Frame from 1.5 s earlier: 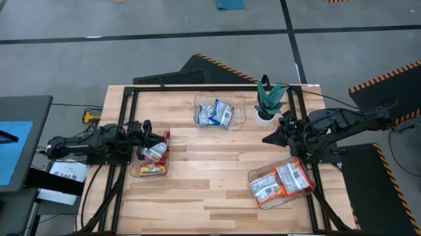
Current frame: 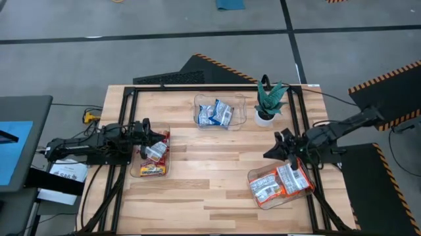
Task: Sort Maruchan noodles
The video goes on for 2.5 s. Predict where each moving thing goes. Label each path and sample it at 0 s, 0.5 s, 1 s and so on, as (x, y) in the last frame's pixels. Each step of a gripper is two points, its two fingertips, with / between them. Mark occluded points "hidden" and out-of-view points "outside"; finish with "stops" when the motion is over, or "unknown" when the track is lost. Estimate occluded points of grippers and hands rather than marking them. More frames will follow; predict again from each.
robot's right gripper: (264, 155)/(264, 155) (266, 143)/(266, 143) (263, 144)/(263, 143) stops

